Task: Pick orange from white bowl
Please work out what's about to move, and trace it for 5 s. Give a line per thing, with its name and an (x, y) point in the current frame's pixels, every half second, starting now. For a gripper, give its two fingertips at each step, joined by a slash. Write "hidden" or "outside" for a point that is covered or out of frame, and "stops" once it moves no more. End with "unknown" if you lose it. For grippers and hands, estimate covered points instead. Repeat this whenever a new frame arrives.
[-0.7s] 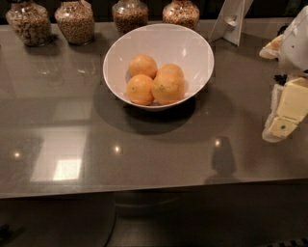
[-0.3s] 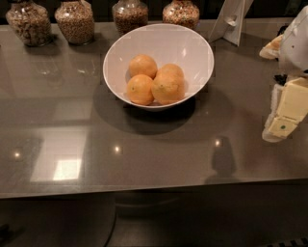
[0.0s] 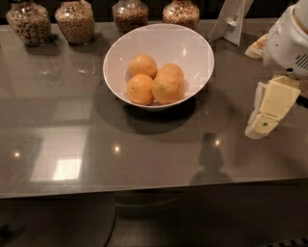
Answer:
robot gripper with cream fingers: (252, 135)/(247, 54) (201, 118)/(215, 45) (179, 109)/(203, 43) (172, 104)/(202, 44) (165, 98)/(201, 44) (158, 92)/(198, 46) (151, 86)/(194, 48) (147, 84)/(191, 51) (147, 88)/(189, 57) (149, 90)/(187, 62) (150, 93)/(185, 66)

